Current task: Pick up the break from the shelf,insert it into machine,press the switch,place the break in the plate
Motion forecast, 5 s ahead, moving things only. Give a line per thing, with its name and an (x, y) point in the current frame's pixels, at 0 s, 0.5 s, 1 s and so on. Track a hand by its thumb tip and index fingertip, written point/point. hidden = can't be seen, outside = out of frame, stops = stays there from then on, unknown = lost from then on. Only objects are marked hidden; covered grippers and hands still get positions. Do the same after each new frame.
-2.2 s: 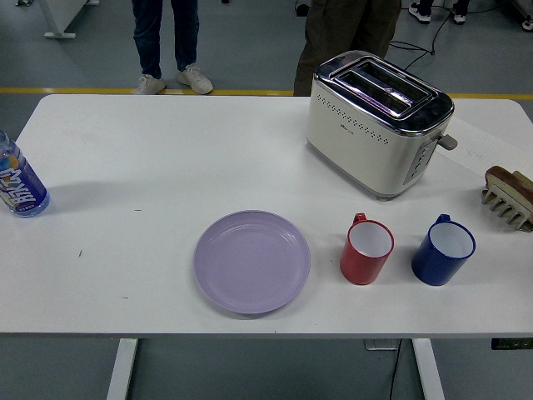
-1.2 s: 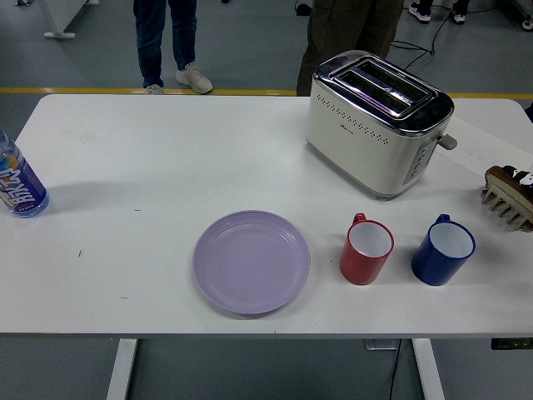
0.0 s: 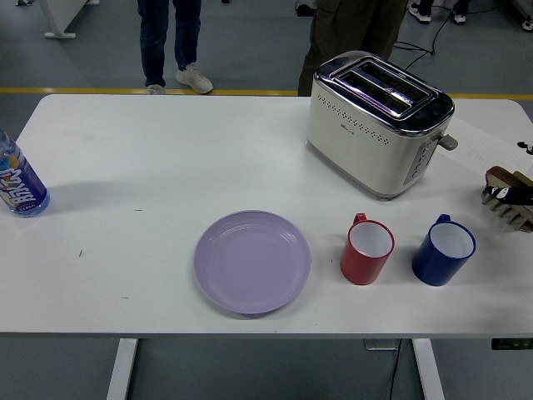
slice of bread: (513, 197) (513, 197) (513, 197) (513, 196) (514, 195) (515, 193) (517, 191) (518, 188) (521, 184) (524, 178) (528, 170)
right robot hand: (486, 189)/(519, 144) (486, 188)/(514, 152) (491, 189)/(516, 156) (496, 189)/(516, 162) (500, 186)/(513, 165) (503, 183)/(514, 166) (505, 179)/(517, 165) (508, 174)/(521, 161) (512, 169)/(525, 157) (517, 163)/(529, 151) (521, 155)/(531, 144)

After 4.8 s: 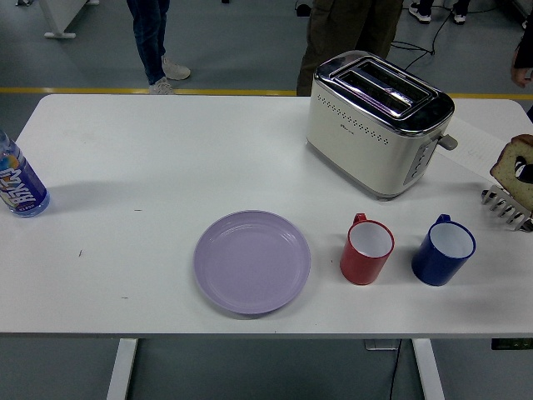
slice of bread: (526, 174) (530, 165) (531, 156) (531, 150) (531, 140) (531, 129) (531, 116) (530, 101) (527, 88) (514, 78) (495, 75)
right robot hand: (519, 159)/(530, 148) (525, 148)/(531, 139) (531, 140)/(531, 132) (531, 134)/(531, 126) (531, 125)/(531, 117) (531, 112)/(531, 104) (530, 98)/(531, 89) (529, 79)/(531, 70) (524, 66)/(531, 55) (511, 57)/(522, 46) (493, 55)/(505, 42)

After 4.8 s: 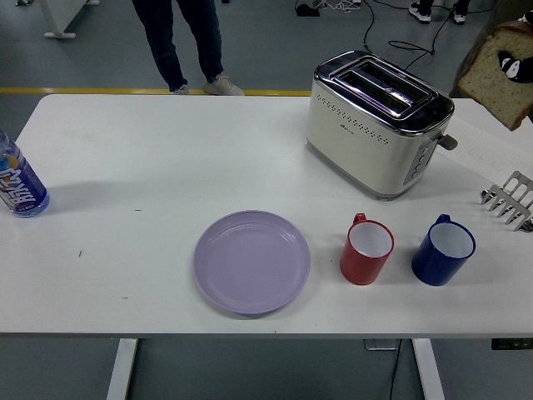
slice of bread: (501, 75) (485, 76) (469, 78) (457, 69) (442, 61) (425, 57) (407, 53) (396, 53) (387, 50) (381, 51) (383, 53)
right robot hand: (501, 54)/(512, 42) (481, 56)/(495, 42) (463, 57)/(478, 42) (449, 49)/(462, 33) (433, 42)/(442, 27) (416, 38)/(427, 23) (397, 33)/(411, 21) (387, 33)/(402, 20) (377, 31)/(394, 18) (371, 33)/(388, 20) (373, 35)/(389, 22)

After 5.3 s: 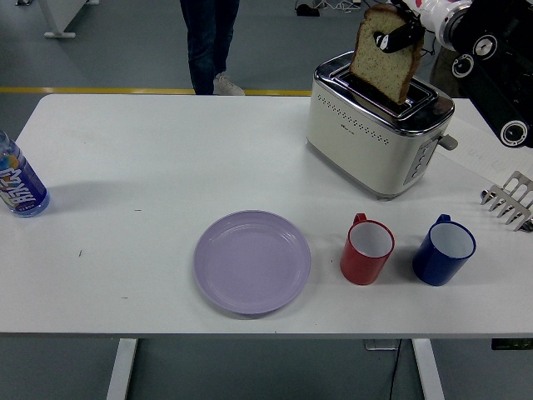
slice of bread: (386, 53) (387, 58) (388, 62) (389, 66) (387, 69) (377, 83) (371, 93) stops
right robot hand: (376, 35)/(391, 22) (378, 40)/(391, 26) (378, 44)/(391, 29) (378, 49)/(391, 33) (377, 55)/(389, 36) (376, 57)/(383, 27) (380, 50)/(389, 18) (389, 37)/(406, 13) (401, 24)/(411, 8) (412, 23)/(413, 11) (425, 21)/(422, 13)

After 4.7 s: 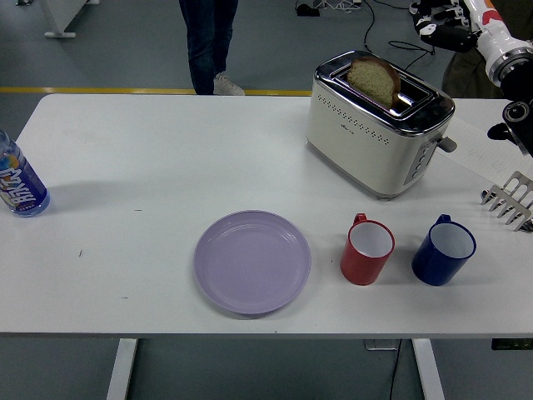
right robot hand: (417, 24)/(414, 14) (431, 19)/(427, 12) (450, 38)/(452, 30) (467, 56)/(474, 48) (481, 74)/(486, 64) (490, 101)/(491, 90) (486, 124)/(486, 104) (479, 136)/(480, 105) (470, 149)/(469, 123) (461, 159)/(459, 134) (455, 165)/(452, 141)

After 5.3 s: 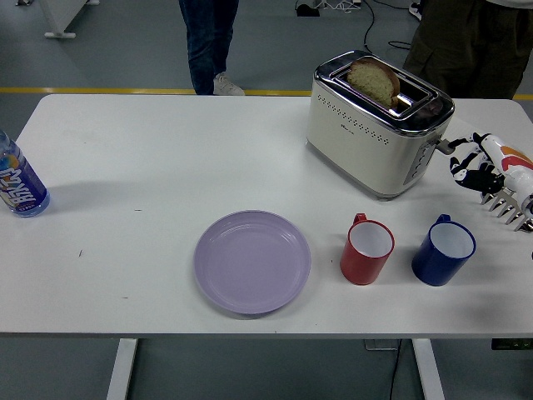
slice of bread: (371, 93) (370, 97) (368, 102) (367, 107) (367, 105) (367, 101) (371, 88) stops
gray toaster lever: (446, 147) (443, 151) (440, 156) (438, 161) (438, 160) (441, 153) (447, 143) stops
right robot hand: (453, 169)/(449, 145) (450, 173)/(446, 149) (445, 179)/(441, 155) (442, 183)/(438, 160) (445, 184)/(441, 163) (451, 185)/(449, 165) (459, 183)/(456, 162) (491, 161)/(492, 138) (503, 131)/(507, 107) (500, 104)/(508, 84) (491, 94)/(496, 78)

